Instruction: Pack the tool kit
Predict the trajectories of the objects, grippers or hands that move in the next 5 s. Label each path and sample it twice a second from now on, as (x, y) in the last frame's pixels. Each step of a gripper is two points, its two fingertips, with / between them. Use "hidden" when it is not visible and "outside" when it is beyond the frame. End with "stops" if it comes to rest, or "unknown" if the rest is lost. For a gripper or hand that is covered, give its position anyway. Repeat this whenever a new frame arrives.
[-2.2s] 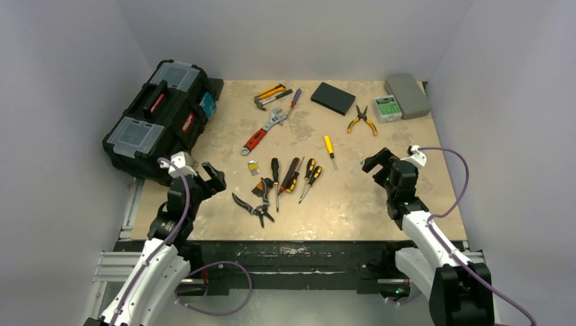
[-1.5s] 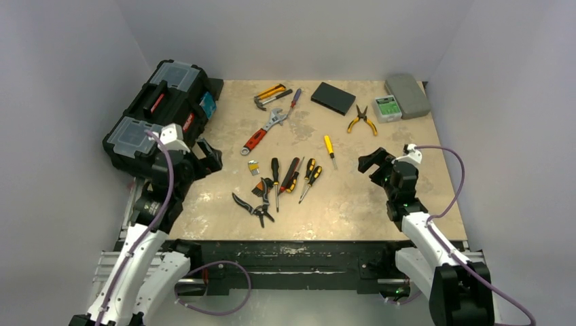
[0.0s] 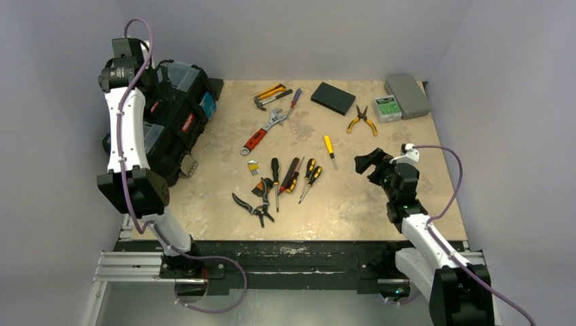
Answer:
black toolbox: (160, 120) (168, 122) (176, 125) (183, 128) (198, 139) (215, 148) (243, 143) (246, 145) (227, 157) (228, 159) (229, 161)
red-handled adjustable wrench: (263, 132) (263, 132) (263, 132) (263, 132) (264, 132) (267, 133) (278, 134) (286, 133) stops
black-handled wire stripper pliers: (256, 206) (256, 206) (256, 206) (256, 206) (257, 207) (263, 208) (287, 210) stops
hex key set in orange holder: (262, 187) (262, 187) (262, 187) (262, 187) (262, 188) (267, 189) (285, 191) (292, 191) stops
small hex key set in yellow holder: (254, 167) (254, 167) (254, 167) (254, 167) (254, 167) (254, 167) hidden hidden (284, 167) stops
long black and yellow screwdriver: (275, 183) (275, 183) (275, 183) (275, 183) (276, 183) (278, 182) (291, 181) (298, 180) (299, 180) (299, 180) (307, 172)
red and black utility knife: (289, 176) (289, 176) (289, 176) (289, 176) (289, 176) (291, 176) (301, 178) (308, 179) (308, 178) (308, 178) (317, 169)
black and yellow screwdriver: (311, 183) (311, 183) (311, 183) (311, 183) (311, 183) (312, 183) (319, 184) (326, 182) hidden hidden hidden
robot's left gripper: (141, 102)/(168, 99) (143, 107)/(159, 103) (166, 108)/(170, 106) (172, 114)/(177, 113) (180, 143)/(185, 142) (207, 136)/(211, 136) (238, 132)/(243, 131) (244, 130)/(248, 129) (218, 146)/(223, 145) (219, 148)/(224, 147) (221, 153)/(225, 153)
robot's right gripper: (356, 157)/(376, 166) (354, 159)/(373, 168) (352, 160)/(371, 168) (352, 161)/(370, 169) (346, 163)/(364, 171) (339, 161)/(360, 167) (340, 157)/(361, 165) (318, 189)/(340, 190) (297, 204)/(319, 203) (297, 203)/(318, 205) (307, 185)/(322, 188)

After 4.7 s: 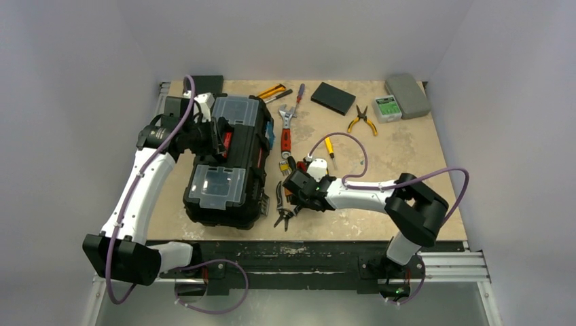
black toolbox: (229, 160) (229, 162) (229, 163) (229, 163) (229, 163) (229, 164) (229, 165) (229, 165) (229, 165) (238, 162) (254, 156)
red-handled adjustable wrench: (286, 132) (286, 132) (286, 132) (286, 132) (286, 132) (286, 132) (286, 132) (286, 132) (286, 132) (290, 132) (299, 131)
black-handled wire stripper pliers: (290, 208) (290, 208) (290, 208) (290, 208) (290, 208) (290, 208) (292, 218) (304, 199) (316, 174) (324, 161) (327, 161)
hex key set in orange holder: (292, 191) (292, 191) (292, 191) (292, 191) (292, 191) hidden hidden (300, 180) (310, 160) (317, 149) (322, 149)
long black and yellow screwdriver: (299, 180) (314, 164) (321, 152) (321, 149) (321, 149) (321, 149) (321, 149) (321, 149) (324, 142) stops
red and black utility knife: (308, 177) (324, 162) hidden (336, 147) (336, 147) (336, 147) (336, 147) (336, 147) hidden hidden (343, 138)
black and yellow screwdriver: hidden (349, 167) (356, 161) (360, 157) stops
yellow screwdriver: (330, 150) hidden hidden (341, 133) (341, 133) (341, 133) (341, 133) (341, 133) hidden hidden hidden
robot's left gripper: (220, 150)/(225, 150) (221, 153)/(226, 153) (222, 152)/(226, 152) (222, 152)/(226, 152) (222, 152)/(226, 152) (222, 153)/(227, 153) (222, 153)/(227, 153) (222, 153)/(227, 153) (223, 153)/(227, 154) (228, 152)/(233, 152) (249, 144)/(254, 144)
robot's right gripper: (299, 197)/(316, 199) (319, 173)/(333, 177) (323, 153)/(341, 157) (306, 164)/(332, 162) (299, 196)/(322, 198) (300, 200)/(318, 205) (306, 205)/(309, 206) (318, 186)/(322, 188) (331, 159)/(334, 160) (327, 149)/(344, 153) (321, 138)/(343, 145)

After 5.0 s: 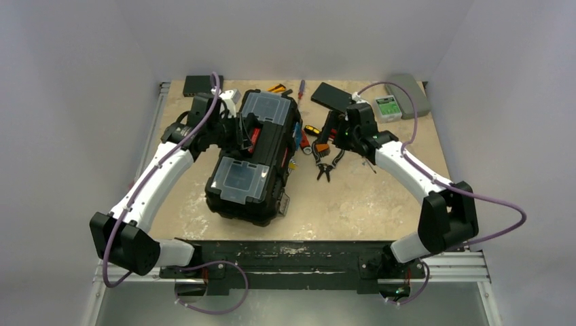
robot's left gripper: (248, 145)/(252, 145) (253, 143)/(258, 143) (235, 134)/(257, 133) (219, 117)/(244, 114) (228, 123)/(252, 120) (234, 137)/(256, 133) (235, 136)/(253, 133) stops
robot's right gripper: (320, 137)/(343, 143) (311, 135)/(324, 144) (314, 136)/(325, 142) (309, 136)/(315, 143) (307, 131)/(310, 139) (301, 126)/(304, 135) (299, 128)/(302, 139) (294, 127)/(297, 139) (292, 126)/(296, 138) (294, 126)/(299, 133) (294, 127)/(302, 139)

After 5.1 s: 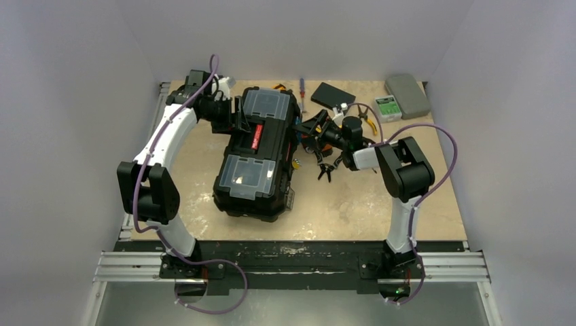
robot's right gripper: (293, 128)/(300, 140) (292, 125)/(291, 138) (292, 125)/(291, 137) (292, 125)/(293, 137) (293, 125)/(297, 137) (296, 126)/(303, 138) (298, 123)/(308, 136) (300, 123)/(308, 134) (300, 122)/(306, 132) (304, 122)/(311, 133) (313, 124)/(325, 136)

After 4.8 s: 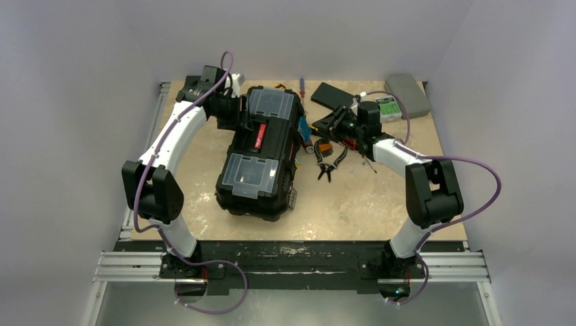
robot's right gripper: (313, 124)/(318, 130) (314, 124)/(322, 132) (317, 139)/(318, 139) (304, 139)/(305, 140) (295, 117)/(295, 118) (305, 115)/(308, 119) (307, 116)/(316, 129) (291, 116)/(301, 128) (291, 112)/(298, 125) (302, 116)/(306, 131) (318, 119)/(325, 134)

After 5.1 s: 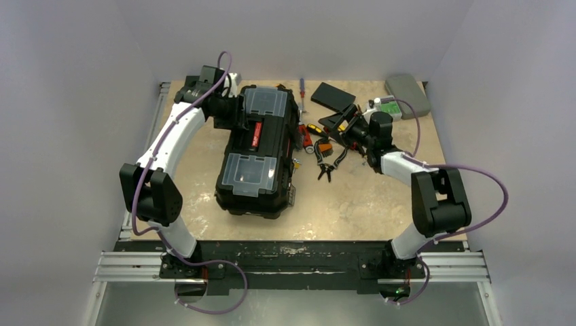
robot's left gripper: (234, 129)/(247, 129) (223, 131)/(239, 133) (206, 128)/(226, 130) (202, 122)/(206, 121) (217, 130)/(217, 130) (233, 138)/(234, 138) (235, 135)/(236, 135) (229, 130)/(232, 128) (229, 115)/(243, 110) (248, 128)/(256, 126) (253, 130)/(258, 129)
robot's right gripper: (320, 120)/(330, 133) (329, 130)/(346, 138) (302, 121)/(326, 126) (259, 120)/(285, 126) (225, 127)/(251, 135) (222, 126)/(247, 136) (225, 123)/(244, 135) (235, 126)/(249, 135) (237, 128)/(249, 136) (237, 129)/(248, 136) (250, 126)/(264, 133)

